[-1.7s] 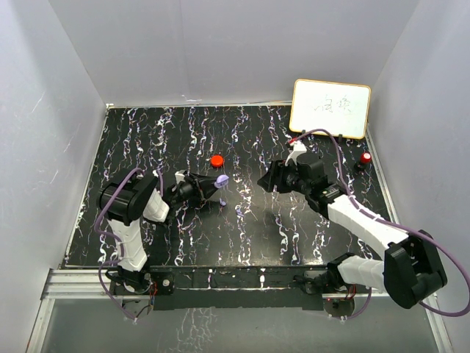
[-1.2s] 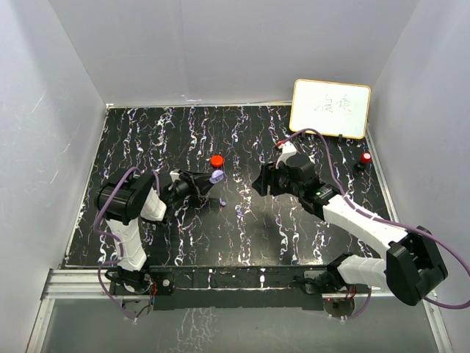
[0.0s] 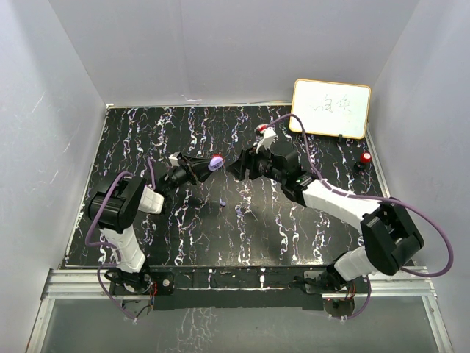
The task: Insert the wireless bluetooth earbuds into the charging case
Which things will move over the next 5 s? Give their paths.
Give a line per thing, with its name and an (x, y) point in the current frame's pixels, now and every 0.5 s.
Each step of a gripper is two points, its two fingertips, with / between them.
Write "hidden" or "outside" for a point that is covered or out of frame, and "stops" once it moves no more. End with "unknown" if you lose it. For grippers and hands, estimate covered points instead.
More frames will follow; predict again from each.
robot's right gripper: (227, 167)/(239, 163) (231, 172)/(243, 168) (235, 190)/(248, 184) (231, 205)/(243, 198) (228, 208)/(239, 200) (227, 203)/(238, 195) (234, 208)/(246, 204) (230, 211)/(242, 208) (233, 213)/(243, 211) (234, 212)/(240, 211) (239, 213)/(246, 209)

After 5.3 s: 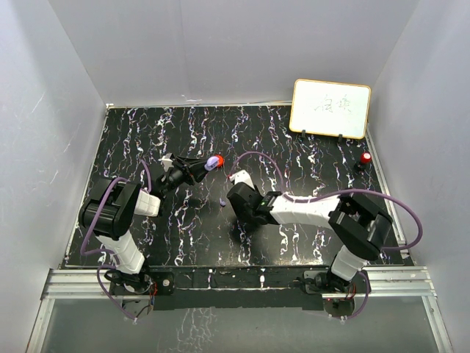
robot's right gripper: (242, 215)/(254, 209) (246, 216)/(259, 211) (247, 209)/(260, 205) (244, 201)/(256, 197) (243, 200)/(256, 196) (248, 195)/(260, 193) (251, 205)/(262, 202) (246, 208)/(256, 201) (240, 212)/(251, 209) stops

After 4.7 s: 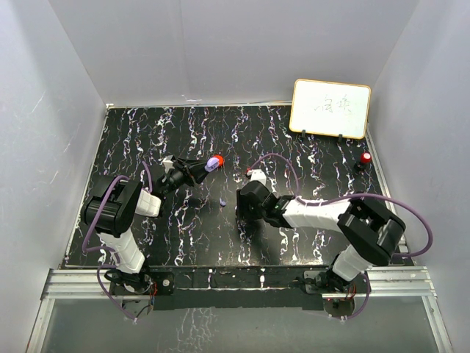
robot's right gripper: (237, 212)/(249, 211) (236, 211)/(246, 210) (235, 210)/(244, 209) (235, 210)/(244, 209) (237, 210)/(244, 210) (237, 211)/(244, 210) (239, 210)/(244, 209) (243, 208)/(248, 207) (242, 202)/(247, 200) (244, 187)/(248, 186) (240, 186)/(244, 184)

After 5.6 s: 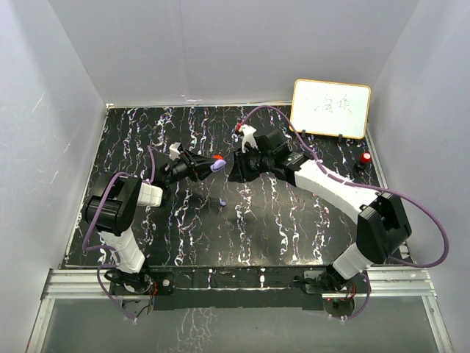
robot's right gripper: (229, 179)/(232, 177) (225, 176)/(228, 175) (224, 177)/(227, 177) (224, 174)/(227, 174) (229, 176)/(232, 177) (227, 173)/(230, 174) stops

